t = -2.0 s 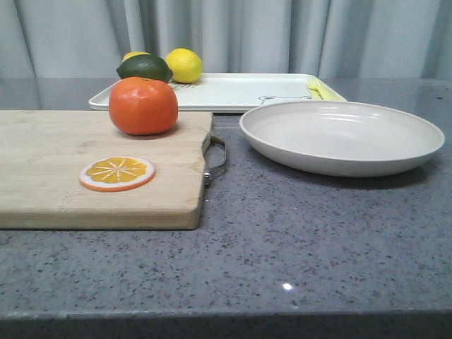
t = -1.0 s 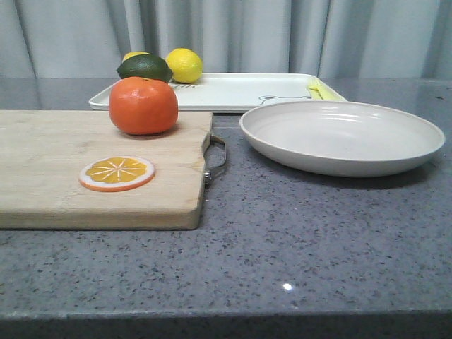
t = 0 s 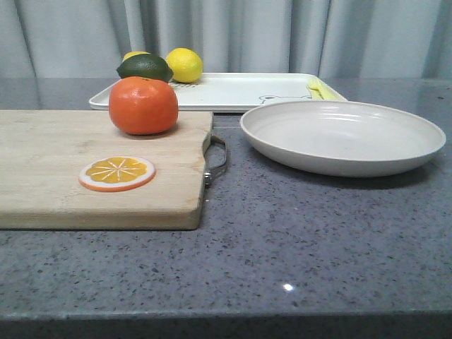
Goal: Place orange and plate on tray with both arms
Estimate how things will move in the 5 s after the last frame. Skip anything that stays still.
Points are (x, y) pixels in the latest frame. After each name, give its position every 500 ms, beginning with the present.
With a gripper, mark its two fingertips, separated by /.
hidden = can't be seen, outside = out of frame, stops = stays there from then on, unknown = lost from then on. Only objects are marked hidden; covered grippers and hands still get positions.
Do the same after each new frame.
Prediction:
whole orange: (143, 106) (143, 106) (143, 106) (143, 106) (143, 106) (144, 106) (145, 107) (147, 108) (150, 105) (230, 97) (329, 88)
robot's left gripper: outside outside outside outside (106, 36)/(146, 30) (168, 61)/(210, 57) (176, 99)/(216, 97) (176, 108)/(212, 107) (180, 107)/(212, 106) (263, 29)/(302, 23) (360, 80)/(403, 82)

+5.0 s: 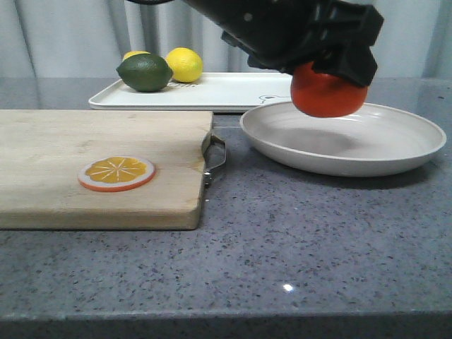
whole orange: (329, 88) (328, 112) (328, 118) stops
robot's left gripper: (360, 80)/(403, 82) (359, 103)/(403, 107) (360, 82)/(415, 84) outside outside outside stops
robot's right gripper: outside outside outside outside outside outside outside outside (419, 95)/outside (400, 121)/(443, 136) (405, 125)/(433, 137)

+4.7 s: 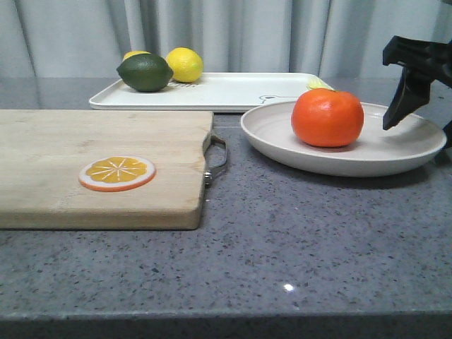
whole orange: (328, 118) (323, 117) (313, 111) (283, 81) (253, 52) (237, 57) (233, 73) (233, 76) stops
round white plate: (343, 138) (337, 138) (326, 131) (295, 99) (265, 67) (247, 70) (244, 84) stops
robot's right gripper: (398, 119)/(440, 135) (412, 131)/(425, 136) (409, 126)/(414, 129) (387, 42)/(391, 45) (327, 44)/(330, 46) (299, 68)/(301, 69) (298, 74)/(300, 76) (295, 86)/(298, 88) (288, 81)/(302, 90) (293, 2)/(317, 18) outside

